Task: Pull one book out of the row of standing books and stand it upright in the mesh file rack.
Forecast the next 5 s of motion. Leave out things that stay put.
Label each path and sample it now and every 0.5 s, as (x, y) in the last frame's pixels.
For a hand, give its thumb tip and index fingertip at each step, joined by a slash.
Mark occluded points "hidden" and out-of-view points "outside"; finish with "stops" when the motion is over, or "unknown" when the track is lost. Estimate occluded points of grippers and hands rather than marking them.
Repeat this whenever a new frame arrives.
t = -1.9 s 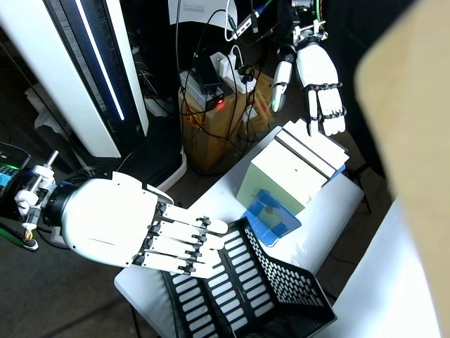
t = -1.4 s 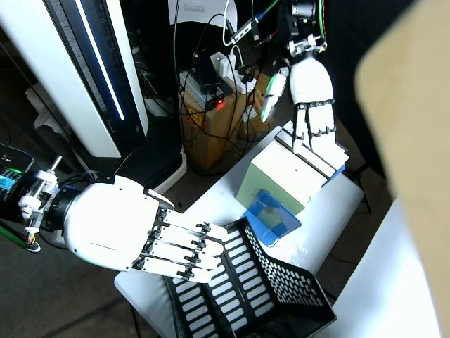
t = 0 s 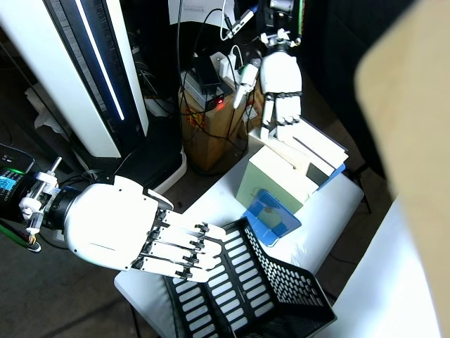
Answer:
beige book: (276, 168) (271, 164) (266, 161) (263, 158) stops
left robot hand: (174, 209)/(226, 234) (172, 210)/(224, 234) (171, 210)/(223, 234) (171, 203)/(223, 226) (181, 177)/(233, 192) (210, 142)/(254, 140) (231, 131)/(265, 115) (241, 127)/(269, 106) (243, 125)/(272, 103) (240, 125)/(273, 101) (238, 124)/(270, 102)
right robot hand: (236, 108)/(263, 141) (225, 101)/(250, 133) (215, 94)/(237, 125) (217, 86)/(239, 119) (244, 81)/(274, 110) (284, 83)/(327, 99) (299, 86)/(342, 98) (303, 86)/(345, 97) (306, 86)/(348, 96) (310, 85)/(352, 95) (312, 82)/(353, 91)

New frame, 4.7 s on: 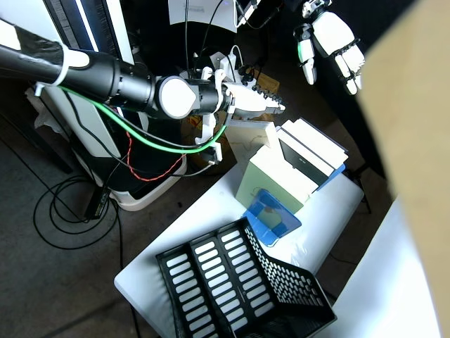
beige book: (262, 158) (262, 158) (262, 158) (262, 158) (258, 158) (253, 156) (258, 145) (258, 134) (273, 125) (289, 121) (291, 121)
left robot hand: (239, 125)/(272, 101) (237, 123)/(269, 103) (235, 126)/(267, 109) (234, 131)/(263, 119) (232, 134)/(253, 128) (228, 132)/(247, 127) (230, 124)/(252, 119) (232, 113)/(257, 108) (243, 104)/(272, 98) (252, 94)/(288, 89) (258, 97)/(293, 89)
right robot hand: (311, 84)/(354, 94) (312, 80)/(353, 89) (312, 77)/(353, 85) (312, 76)/(354, 83) (311, 77)/(352, 84) (309, 77)/(352, 83) (311, 76)/(353, 82) (313, 75)/(354, 81) (314, 75)/(357, 78) stops

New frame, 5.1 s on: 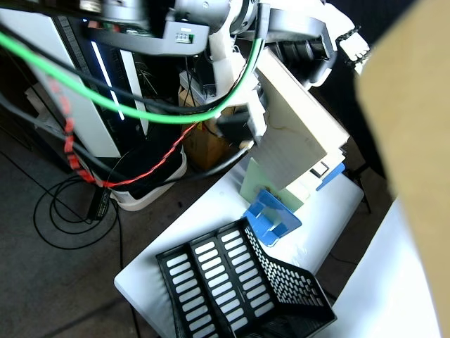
beige book: (291, 121) (271, 162) (258, 205) (261, 243) (268, 278) (263, 300) (267, 304) (267, 305) (259, 302) (253, 290) (255, 268)
left robot hand: (259, 98)/(294, 89) (243, 144)/(283, 135) (233, 185)/(276, 181) (241, 221)/(283, 219) (252, 253)/(292, 253) (251, 274)/(291, 278) (258, 280)/(295, 288) (261, 284)/(302, 294) (258, 282)/(318, 291) (252, 273)/(331, 277) (247, 255)/(330, 259)
right robot hand: (316, 73)/(360, 75) (316, 77)/(359, 80) (315, 79)/(358, 82) (311, 81)/(354, 86) (306, 84)/(349, 91) (304, 87)/(346, 95) (302, 90)/(343, 99) stops

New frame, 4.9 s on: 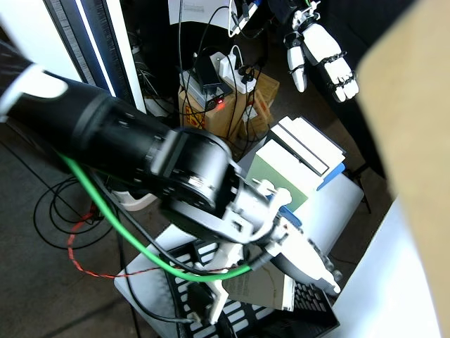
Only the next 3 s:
left robot hand: (247, 262)/(328, 265) (246, 225)/(340, 231) (262, 188)/(340, 190) (302, 168)/(376, 158) (276, 116)/(341, 111) (211, 116)/(282, 137) (182, 132)/(247, 166)
right robot hand: (302, 92)/(342, 101) (302, 92)/(343, 101) (299, 91)/(340, 99) (300, 86)/(342, 94) (303, 80)/(347, 85) (300, 76)/(348, 79) (295, 73)/(345, 75)

